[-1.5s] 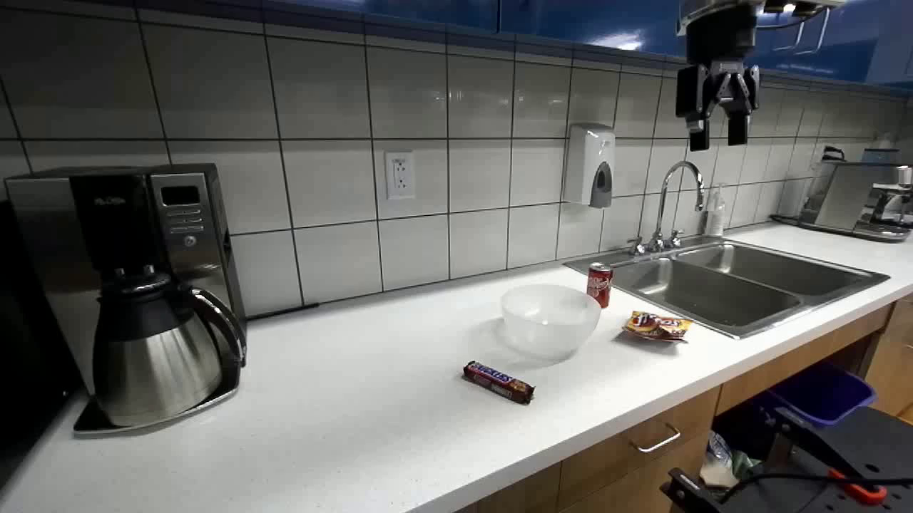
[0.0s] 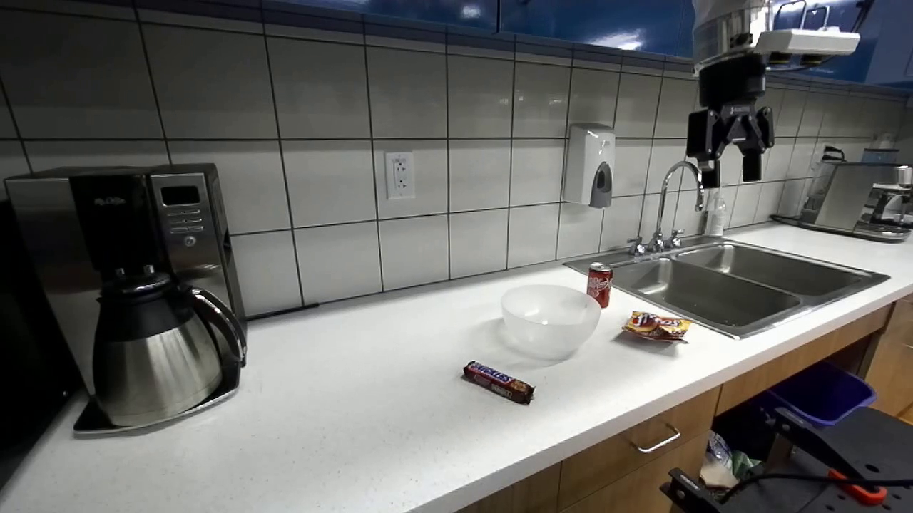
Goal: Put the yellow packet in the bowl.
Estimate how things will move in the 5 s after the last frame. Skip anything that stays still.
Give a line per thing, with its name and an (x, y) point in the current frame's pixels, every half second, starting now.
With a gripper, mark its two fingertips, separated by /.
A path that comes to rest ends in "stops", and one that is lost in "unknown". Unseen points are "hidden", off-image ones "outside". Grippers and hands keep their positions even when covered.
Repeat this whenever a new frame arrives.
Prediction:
gripper: (749, 182)/(715, 189) (739, 216)/(704, 225) (726, 242)/(691, 252) (720, 271)/(683, 282) (709, 289)/(670, 299) (693, 312)/(654, 323) (677, 321)/(639, 332) (673, 318)/(634, 329) (673, 317)/(636, 328) (673, 321)/(647, 328) (664, 325)/(660, 326)

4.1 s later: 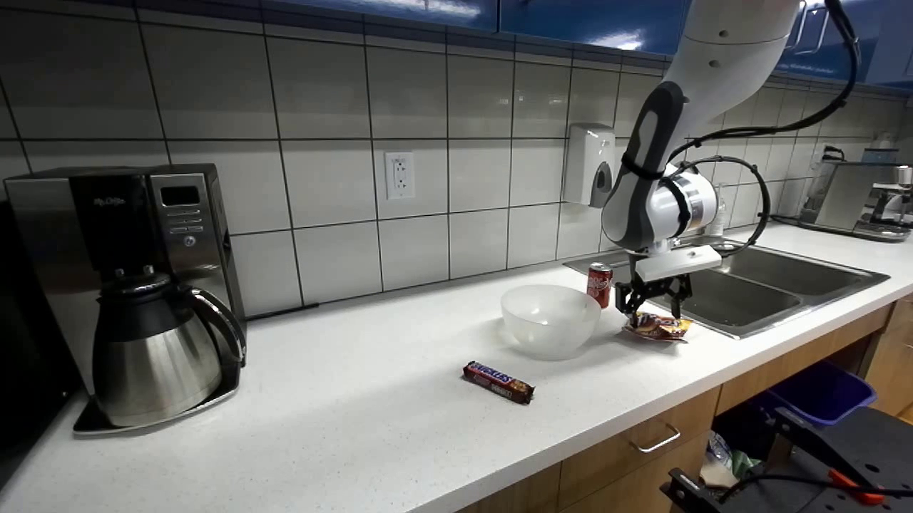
yellow snack packet: (658, 326) (660, 326) (662, 325) (662, 315) (648, 291) (630, 271) (600, 264) (573, 278) (564, 299) (564, 321) (564, 333)
gripper: (675, 317)/(637, 328) (671, 323)/(651, 328) (663, 325)/(662, 326) (661, 314)/(661, 314) (653, 275)/(653, 275) (633, 259)/(632, 259) (599, 256)/(599, 256) (567, 268)/(567, 268) (561, 298)/(560, 298) (570, 324)/(565, 325) (582, 316)/(555, 322)

